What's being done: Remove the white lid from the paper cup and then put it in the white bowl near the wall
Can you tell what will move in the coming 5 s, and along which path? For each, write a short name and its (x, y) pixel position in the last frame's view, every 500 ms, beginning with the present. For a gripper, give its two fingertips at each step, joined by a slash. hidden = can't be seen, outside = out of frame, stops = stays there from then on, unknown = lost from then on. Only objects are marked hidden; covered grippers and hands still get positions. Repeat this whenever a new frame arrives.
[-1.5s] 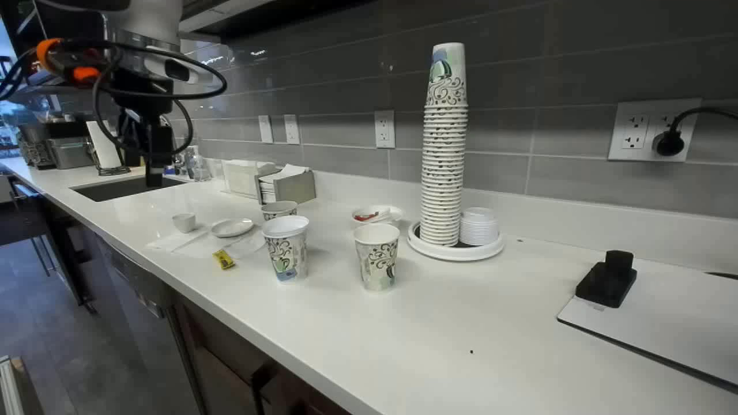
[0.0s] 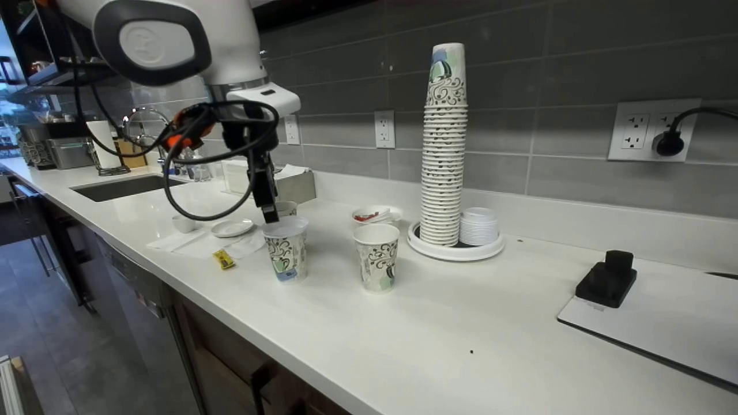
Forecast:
white plastic lid: (285, 226) (285, 226) (285, 225) (285, 225) (284, 220) (283, 211) (281, 201) (309, 191) (337, 182) (361, 184) (372, 201)
gripper: (272, 221)/(272, 198) (284, 242)/(285, 224) (287, 233)/(287, 225) (285, 239)/(285, 232) (286, 235)/(286, 234) (284, 217)/(284, 216) (282, 208)/(282, 207) (292, 190)/(293, 188) (329, 187)/(329, 186) (356, 190)/(356, 189) (371, 203)/(372, 201)

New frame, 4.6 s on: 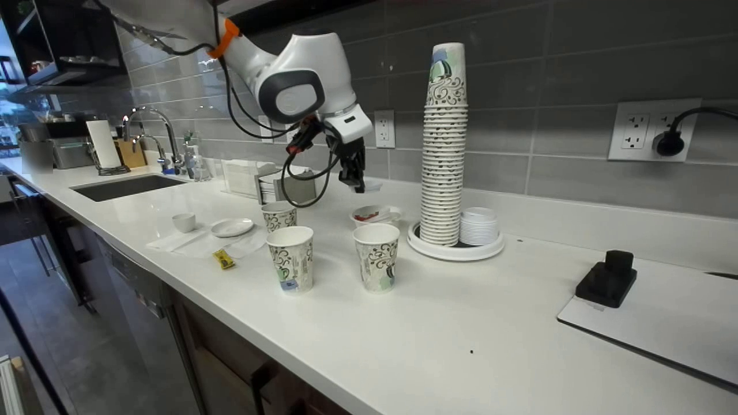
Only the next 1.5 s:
white plastic lid: (366, 186) (374, 205) (376, 209) (377, 211)
gripper: (360, 192)/(360, 191) (371, 205)/(373, 202) (363, 209)/(371, 197) (342, 204)/(345, 182)

